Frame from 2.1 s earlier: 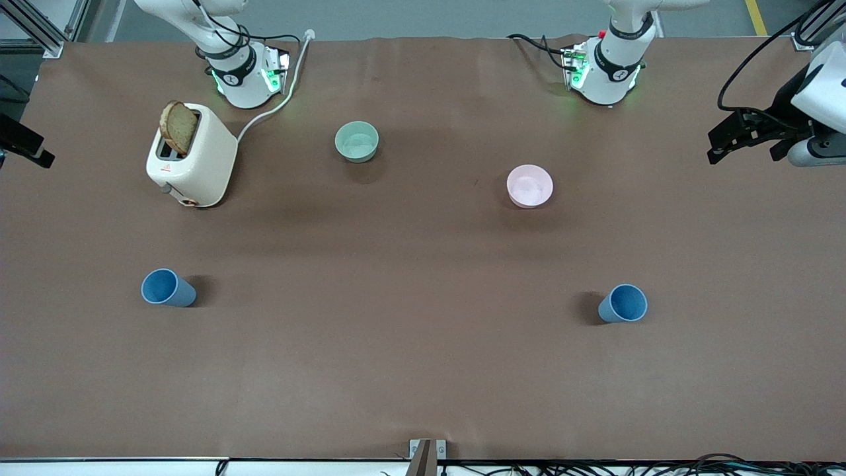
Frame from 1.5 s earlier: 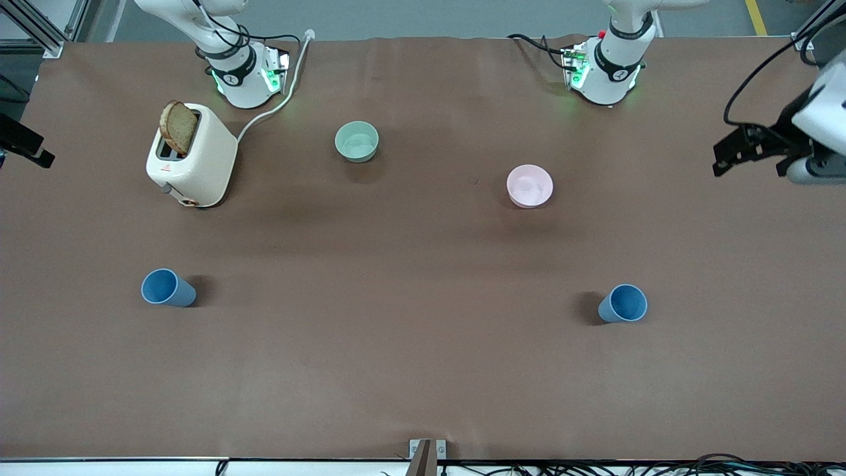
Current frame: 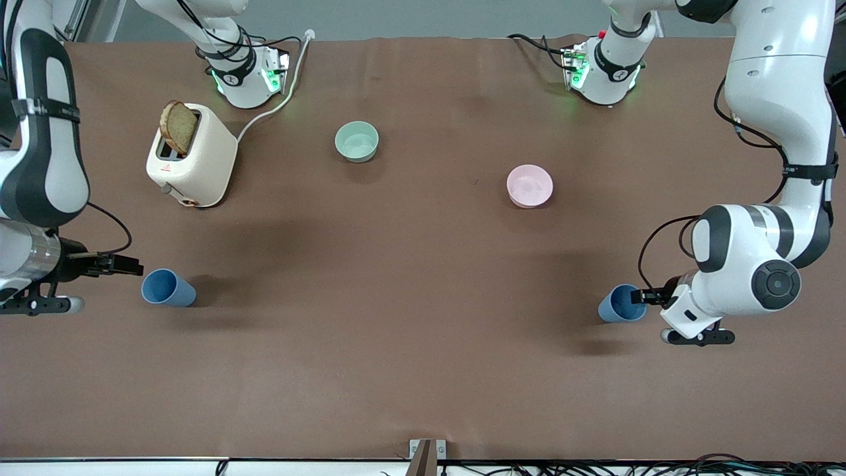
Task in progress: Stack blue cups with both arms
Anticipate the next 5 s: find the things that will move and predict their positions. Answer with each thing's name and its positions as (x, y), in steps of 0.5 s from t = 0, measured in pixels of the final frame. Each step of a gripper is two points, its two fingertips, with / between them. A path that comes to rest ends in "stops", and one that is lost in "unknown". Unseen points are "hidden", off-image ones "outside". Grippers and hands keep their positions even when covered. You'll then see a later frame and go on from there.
blue cup: (168, 288) (168, 288) (169, 290) (168, 294) (164, 296) (181, 288) (252, 273) (332, 249) (403, 239) (418, 244) (418, 250)
blue cup: (623, 304) (624, 304) (602, 295) (536, 271) (459, 253) (428, 254) stops
robot's left gripper: (632, 299)/(661, 299) (636, 301)/(643, 301) (640, 309)/(642, 309) (562, 276)/(565, 276) (471, 249)/(474, 249) (438, 249)/(440, 249) (430, 253)/(445, 252) (514, 250)/(560, 244) (692, 204)/(748, 201) (725, 150)/(783, 150) (711, 145)/(768, 146)
robot's right gripper: (98, 272)/(139, 271) (108, 290)/(147, 288) (126, 298)/(157, 297) (142, 298)/(154, 297) (144, 298)/(146, 298) (157, 290)/(159, 290) (233, 273)/(235, 273) (311, 247)/(313, 248) (393, 231)/(395, 231) (400, 243)/(402, 244) (397, 246)/(399, 246)

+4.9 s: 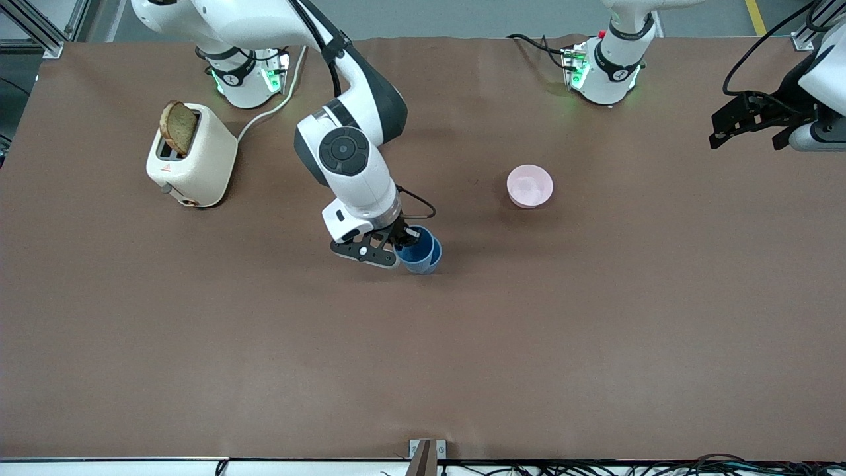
robot's right gripper: (397, 245)/(399, 246) (398, 246)/(400, 246) (400, 244)/(402, 244) (403, 239)/(405, 239) (402, 238)/(405, 238) (403, 242)/(407, 243) (396, 245)/(409, 248) (267, 236)/(309, 253) (85, 204)/(131, 222) outside/(21, 165) outside/(33, 160)

